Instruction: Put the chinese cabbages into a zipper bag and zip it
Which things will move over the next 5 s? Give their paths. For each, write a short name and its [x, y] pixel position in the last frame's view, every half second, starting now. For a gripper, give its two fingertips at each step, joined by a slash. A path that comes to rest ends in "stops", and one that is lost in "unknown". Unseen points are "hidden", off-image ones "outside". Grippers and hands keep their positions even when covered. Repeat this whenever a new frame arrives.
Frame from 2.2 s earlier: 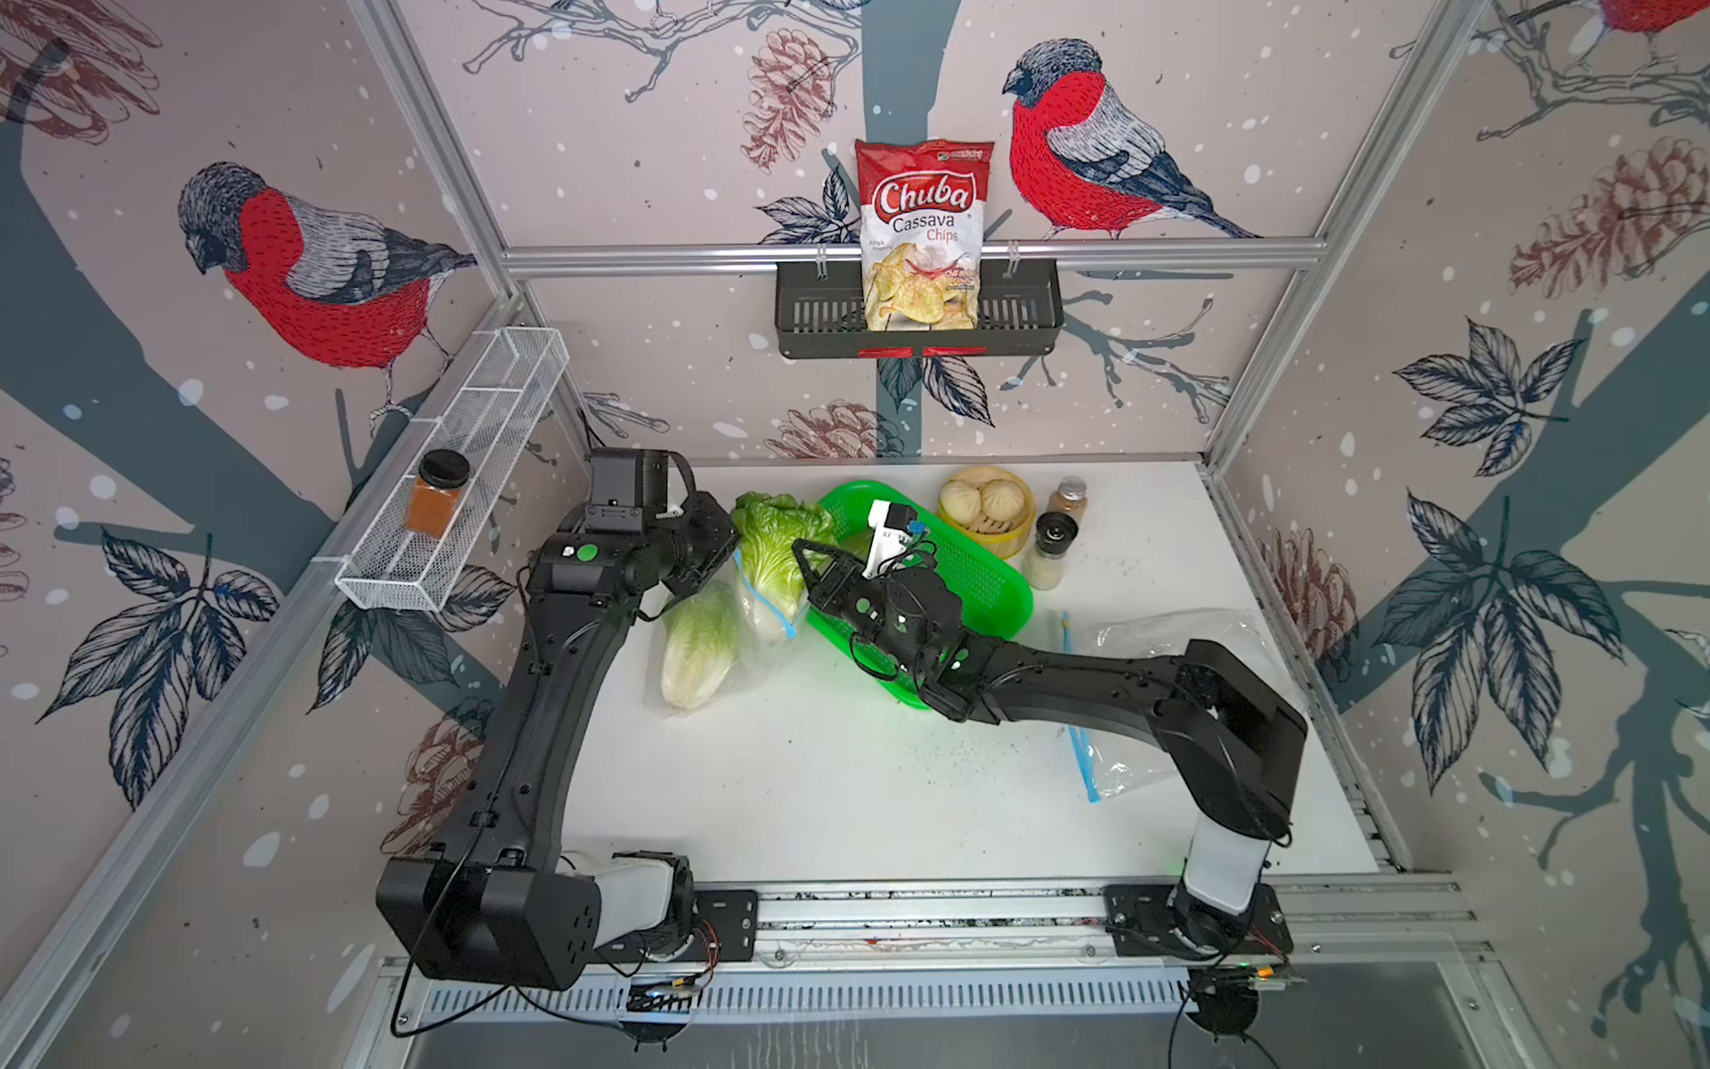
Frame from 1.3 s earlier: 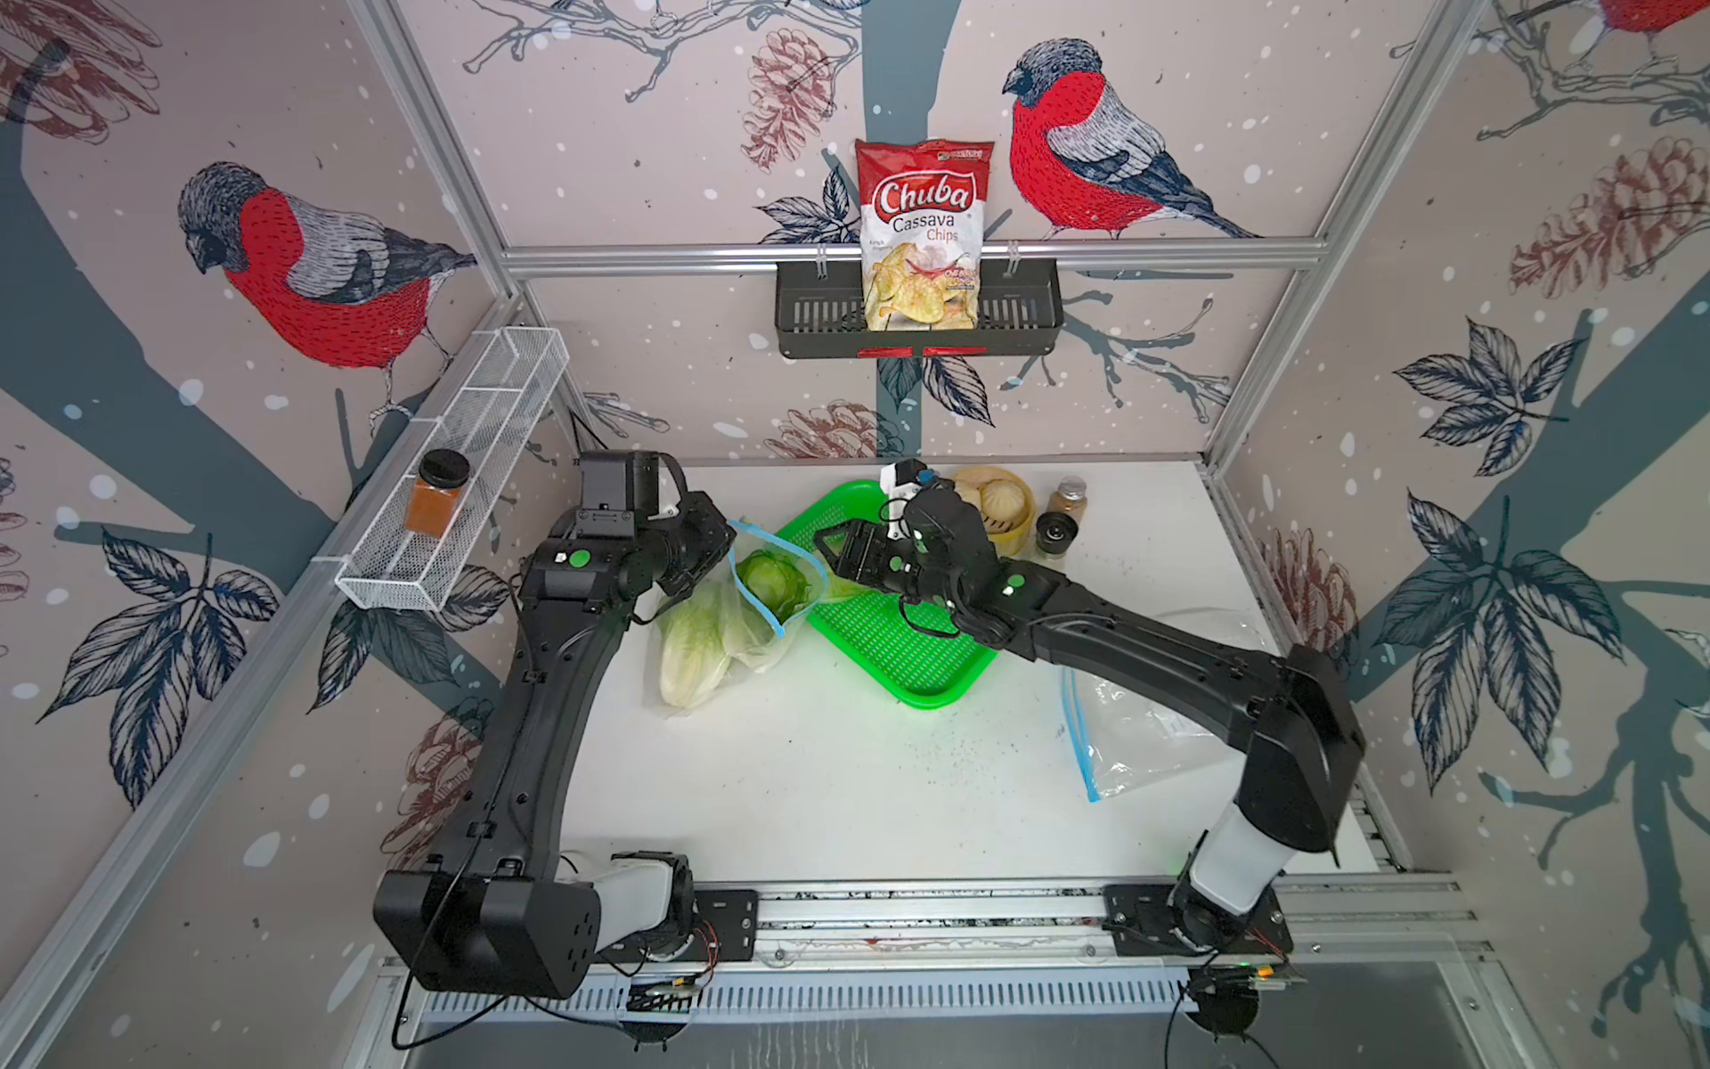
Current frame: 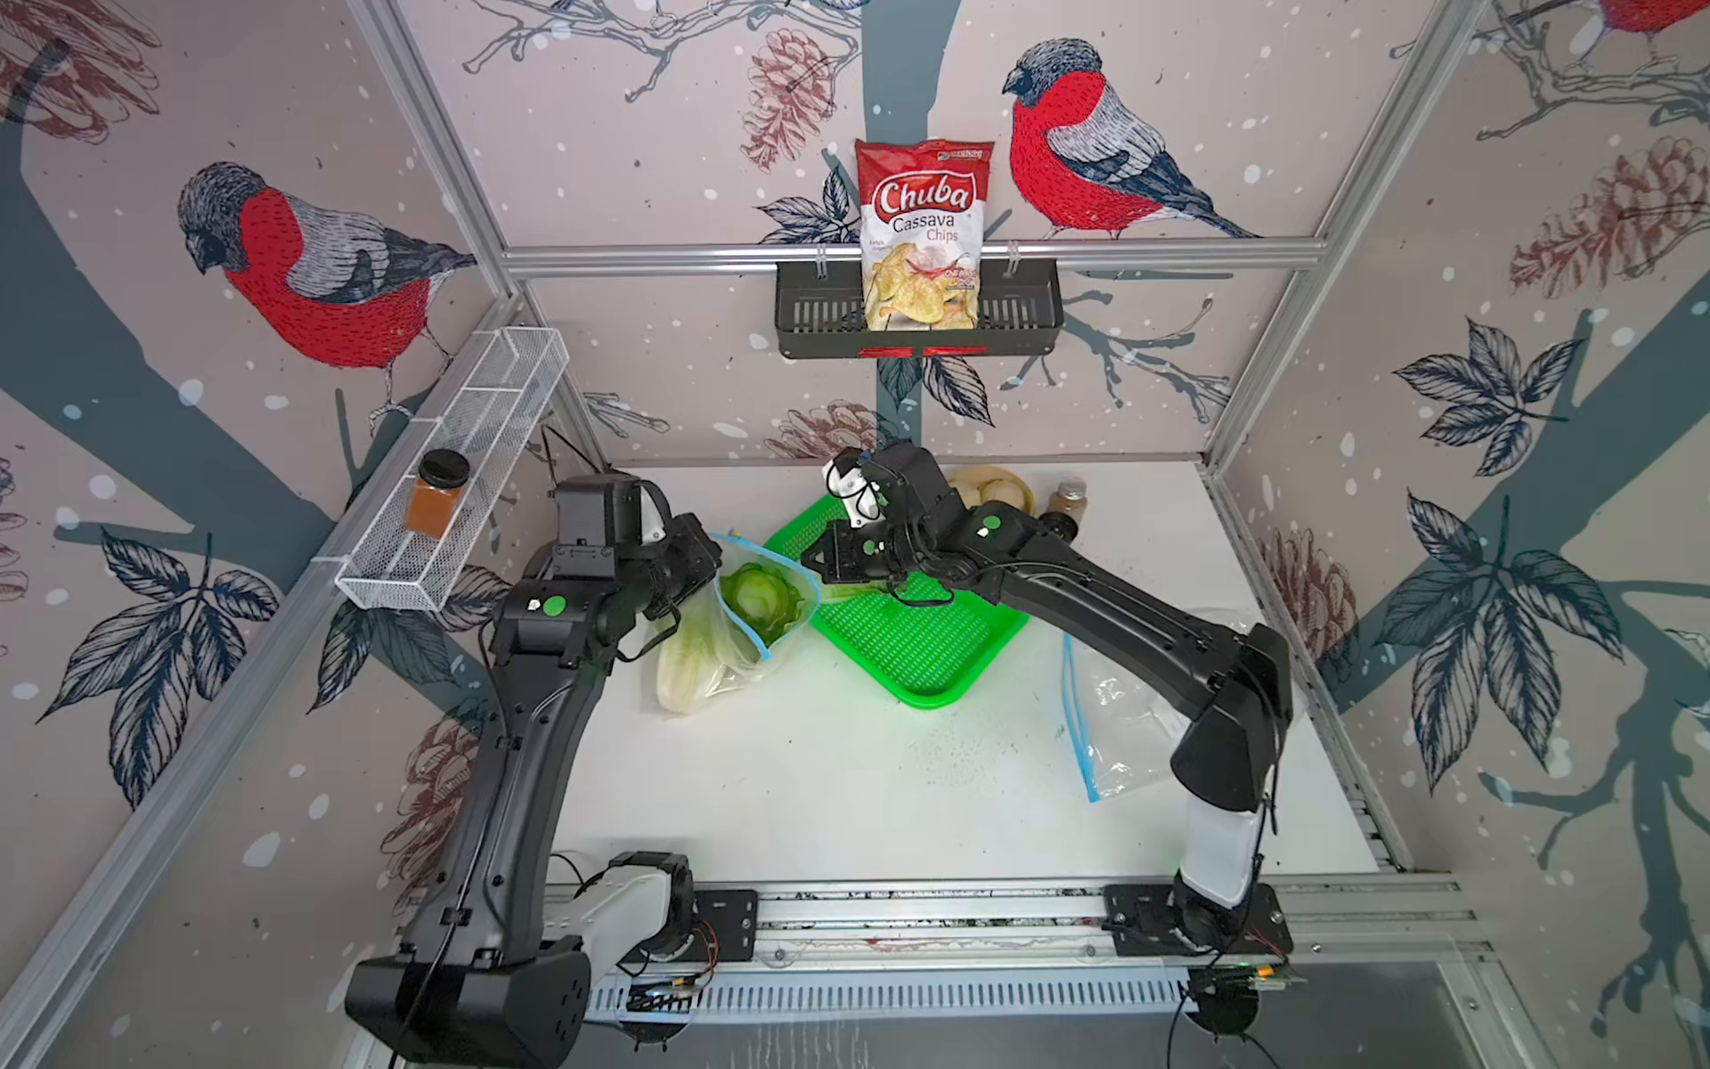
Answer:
clear zipper bag with blue seal: [732, 620] [730, 628] [728, 636] [743, 641] [771, 644] [794, 646] [790, 641] [788, 632] [795, 633] [805, 641] [821, 649]
pale chinese cabbage: [692, 652] [692, 659] [692, 665] [719, 673] [763, 681] [799, 686] [796, 683] [794, 680] [800, 687] [811, 700] [824, 711]
leafy green chinese cabbage: [756, 607] [756, 619] [756, 631] [764, 633] [776, 627] [785, 621] [780, 614] [781, 602] [788, 602] [796, 611] [808, 618]
robot's left gripper: [717, 549]/[717, 548] [718, 567]/[718, 567] [726, 575]/[727, 574] [728, 568]/[729, 568] [727, 595]/[727, 594] [746, 589]/[746, 588] [745, 575]/[745, 574] [748, 567]/[748, 566] [747, 564]/[748, 564] [734, 562]/[751, 544] [667, 549]/[709, 531]
robot's right gripper: [804, 558]/[805, 558] [777, 610]/[808, 608] [792, 638]/[806, 639] [802, 611]/[803, 611] [791, 564]/[791, 564] [780, 551]/[802, 544] [807, 653]/[839, 630] [803, 644]/[821, 631] [812, 616]/[813, 616] [824, 601]/[824, 600] [891, 589]/[892, 588]

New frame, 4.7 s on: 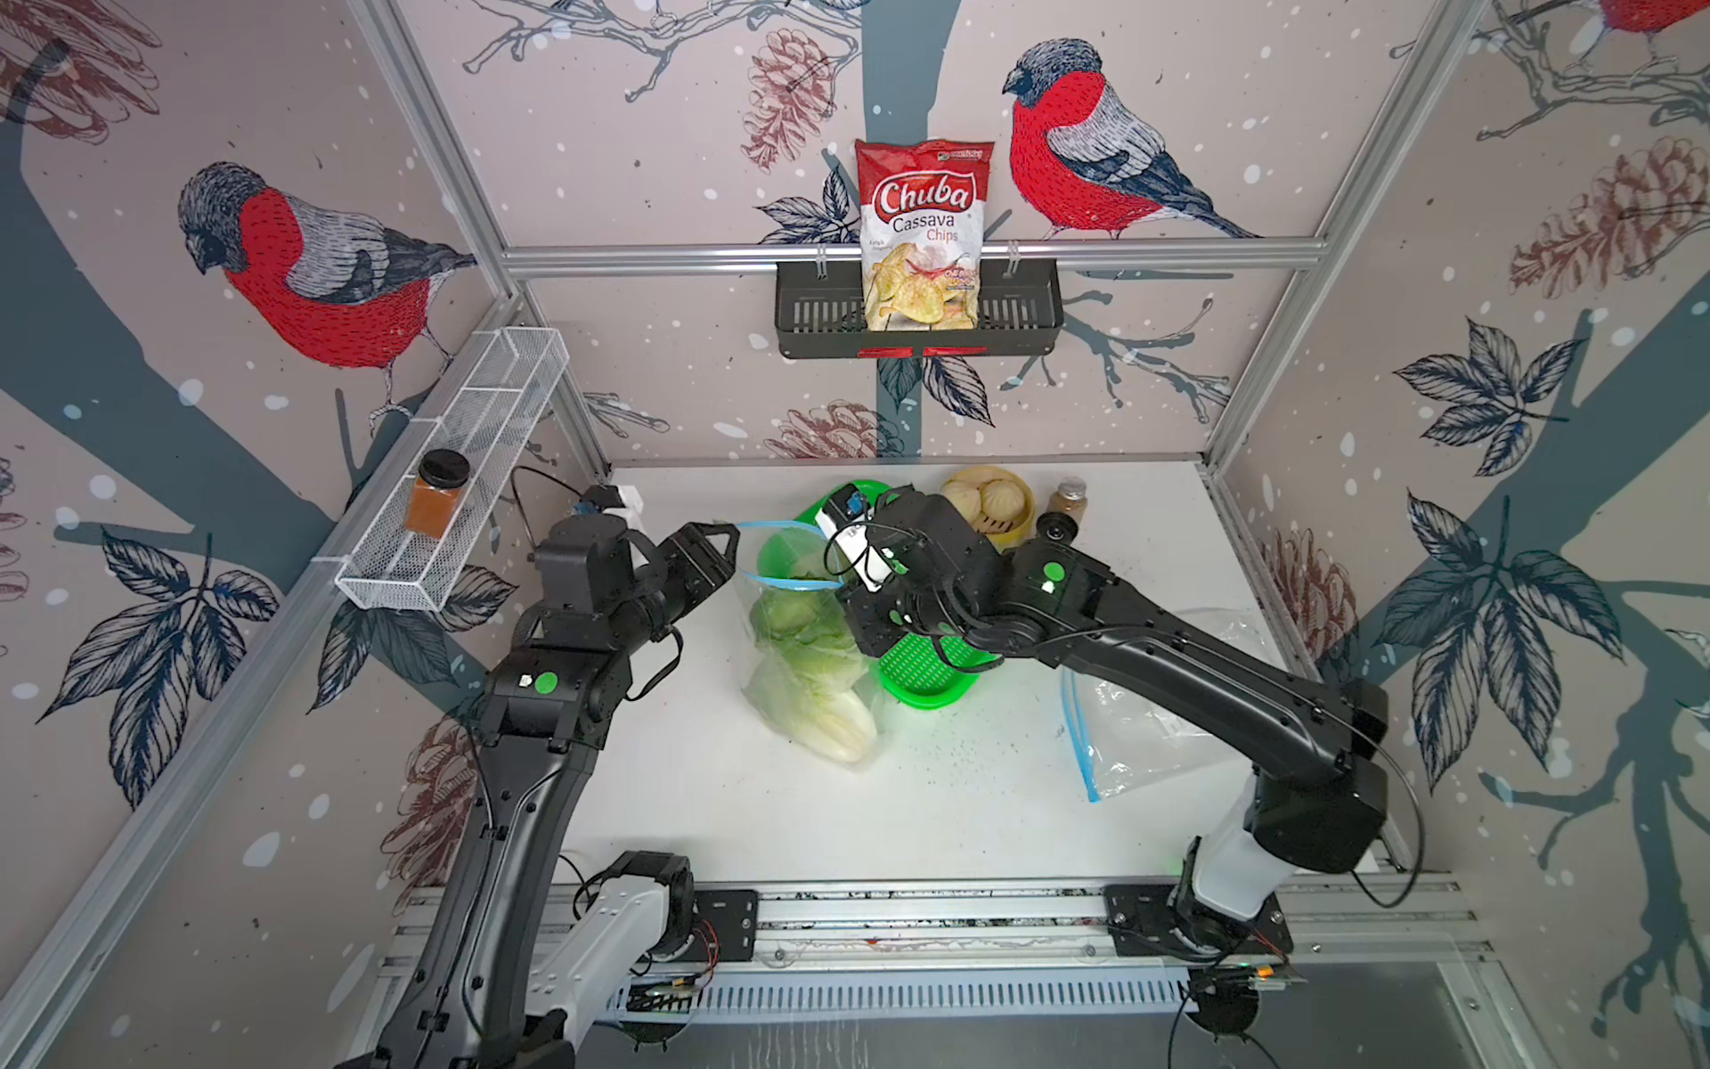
clear zipper bag with blue seal: [810, 644] [829, 652] [849, 661] [861, 665] [863, 665] [862, 664] [855, 657] [818, 649] [815, 660] stops
pale chinese cabbage: [815, 706] [829, 715] [844, 724] [852, 730] [852, 730] [850, 728] [836, 722] [791, 711] [791, 719] stops
leafy green chinese cabbage: [799, 615] [814, 621] [830, 627] [839, 631] [839, 631] [838, 631] [834, 633] [828, 633] [831, 641] stops
robot's left gripper: [703, 557]/[734, 531] [669, 561]/[713, 549] [692, 609]/[731, 604] [737, 623]/[764, 624] [764, 601]/[781, 609] [778, 602]/[784, 605] [779, 587]/[780, 587] [776, 570]/[776, 571] [788, 585]/[788, 585] stops
robot's right gripper: [841, 595]/[842, 594] [905, 588]/[906, 588] [938, 582]/[939, 581] [944, 586]/[945, 585] [945, 586]/[946, 586] [946, 585]/[947, 584] [941, 583]/[951, 575] [858, 593]/[876, 566] [842, 589]/[855, 569] [828, 609]/[828, 608] [827, 609]/[828, 608]

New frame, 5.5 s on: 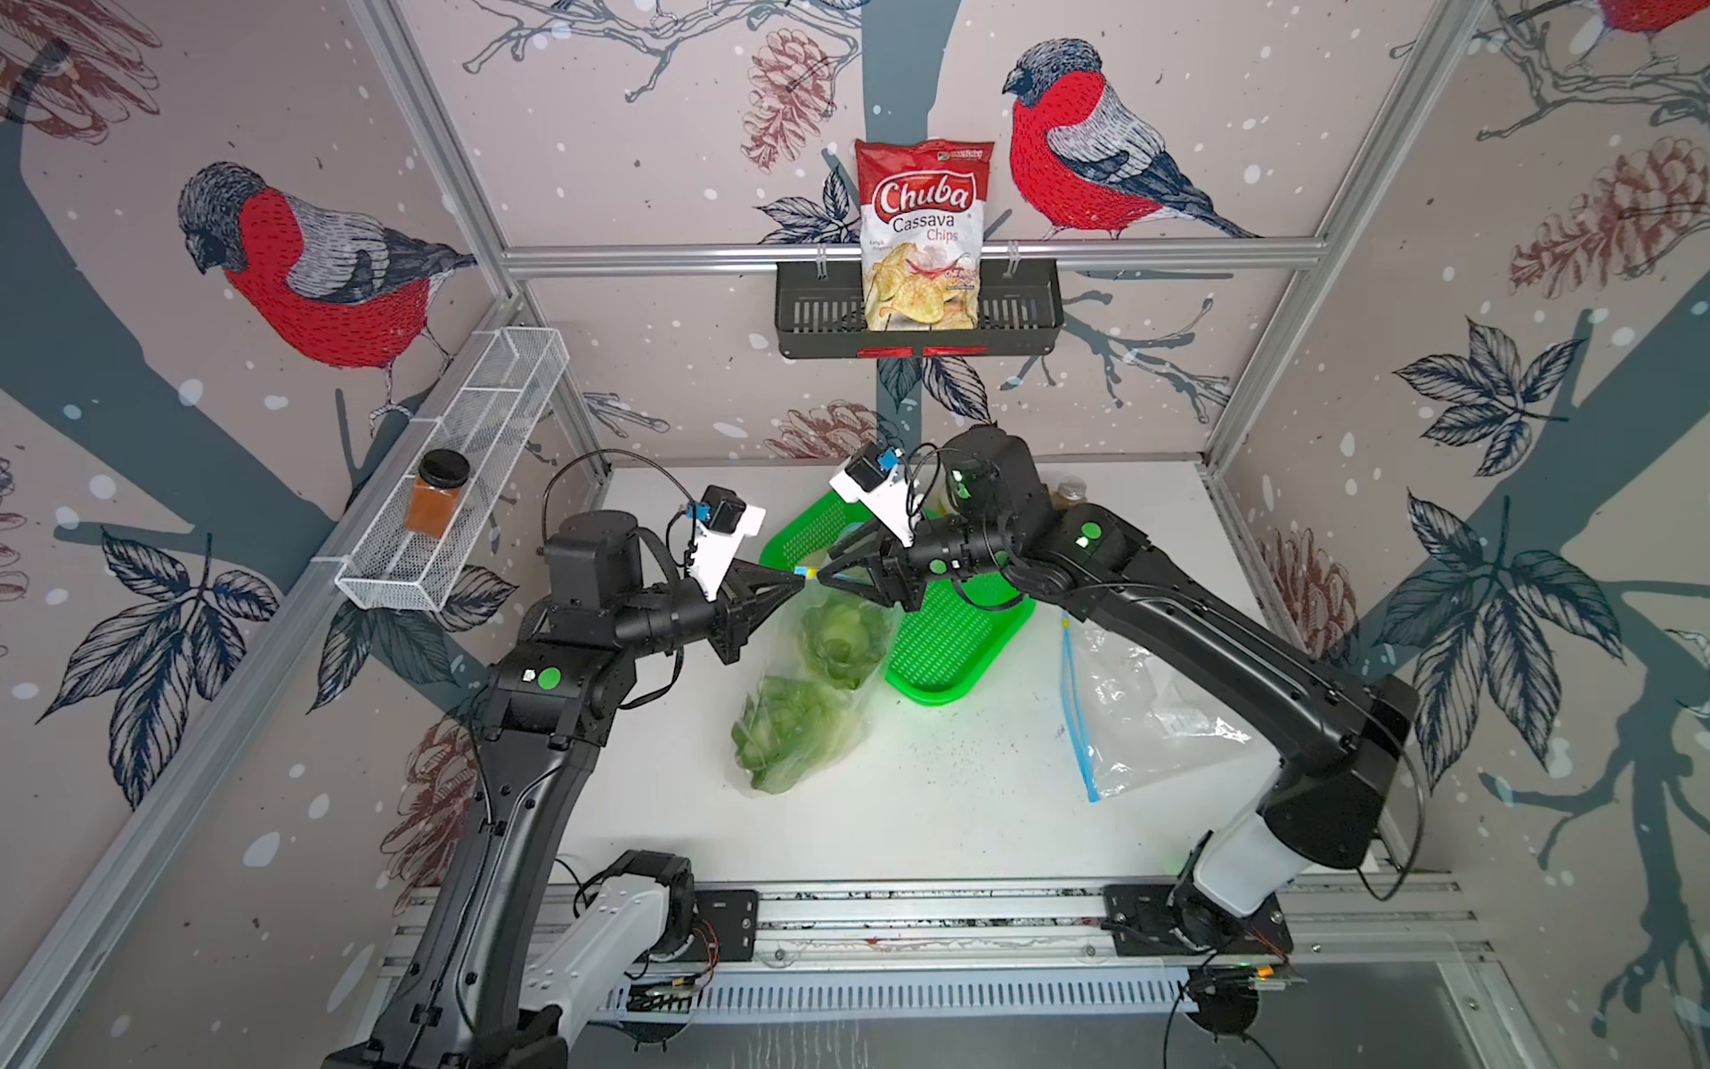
leafy green chinese cabbage: [844, 644] [846, 647] [848, 649] [850, 652] [852, 660] [855, 668] stops

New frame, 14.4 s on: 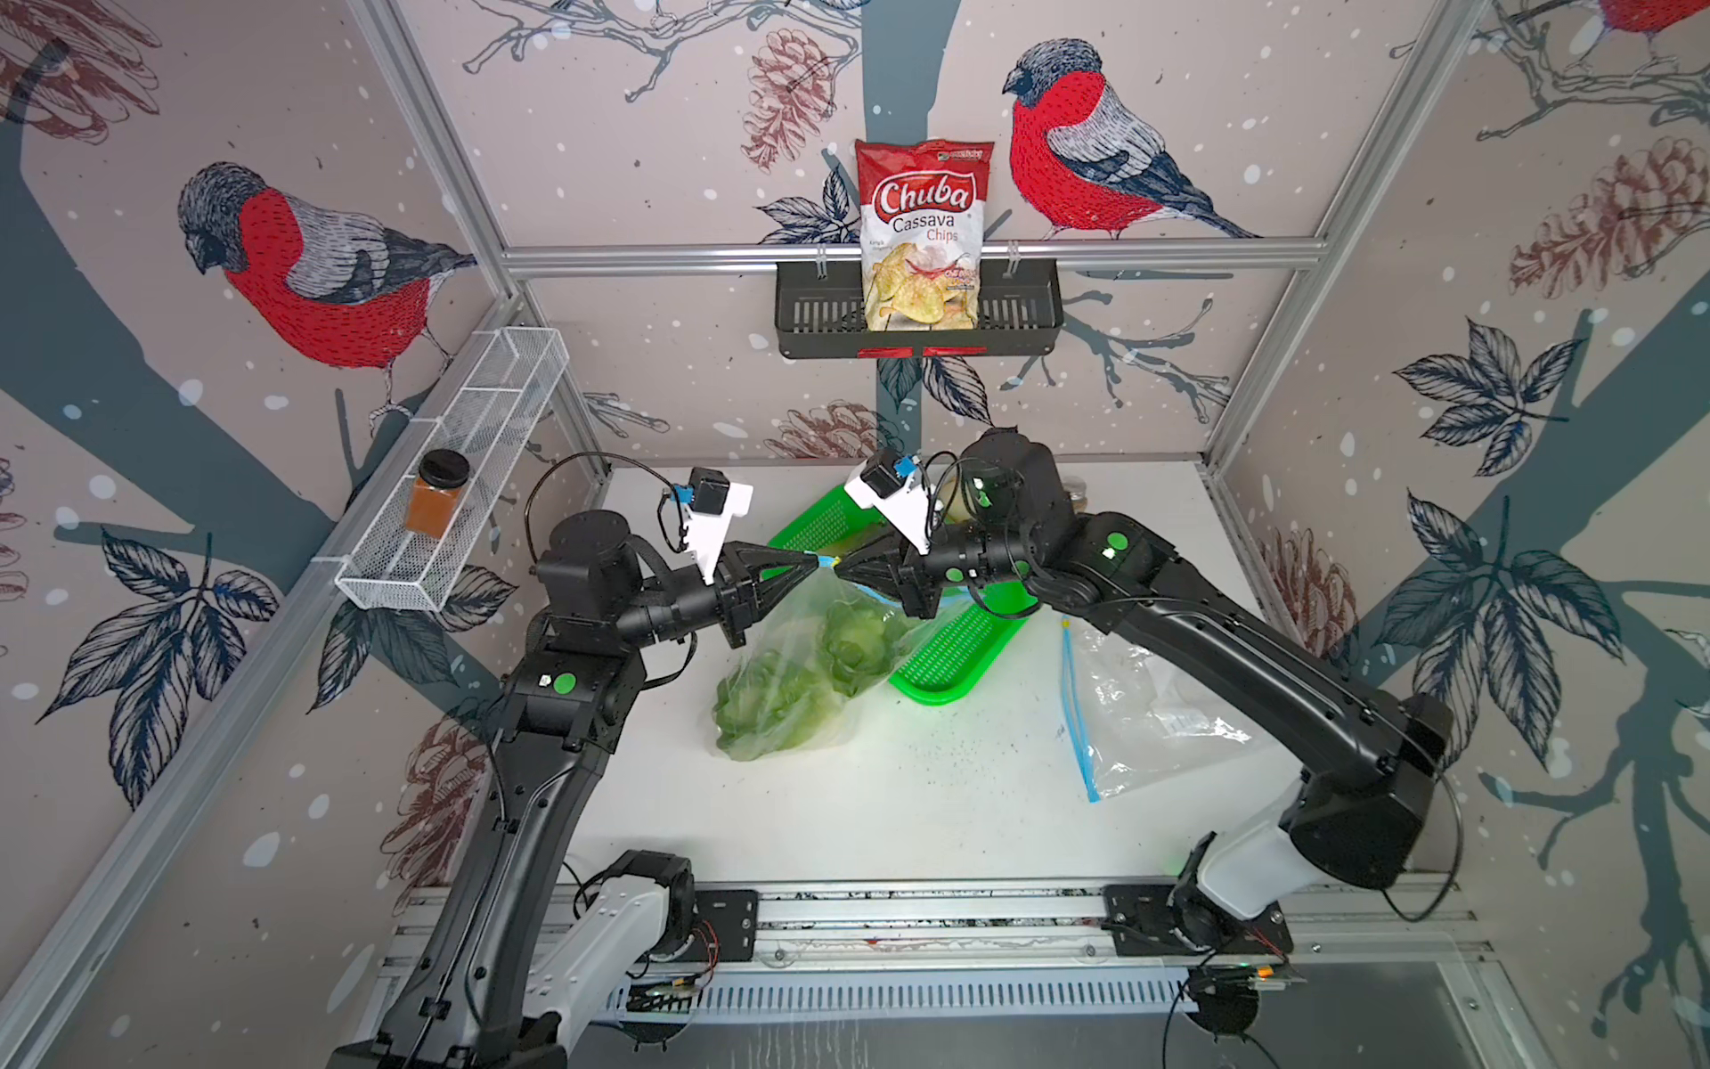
pale chinese cabbage: [772, 706] [788, 707] [799, 719] [805, 738] stops
robot's left gripper: [814, 559]/[815, 559] [795, 554]/[795, 555] [763, 540]/[763, 540] [776, 555]/[794, 571] [787, 569]/[814, 588] [778, 554]/[807, 571] [768, 547]/[798, 563] [793, 550]/[806, 562] [796, 564]/[806, 573] stops
robot's right gripper: [840, 568]/[842, 564] [863, 571]/[865, 567] [898, 586]/[900, 582] [895, 598]/[897, 595] [883, 599]/[886, 595] stops

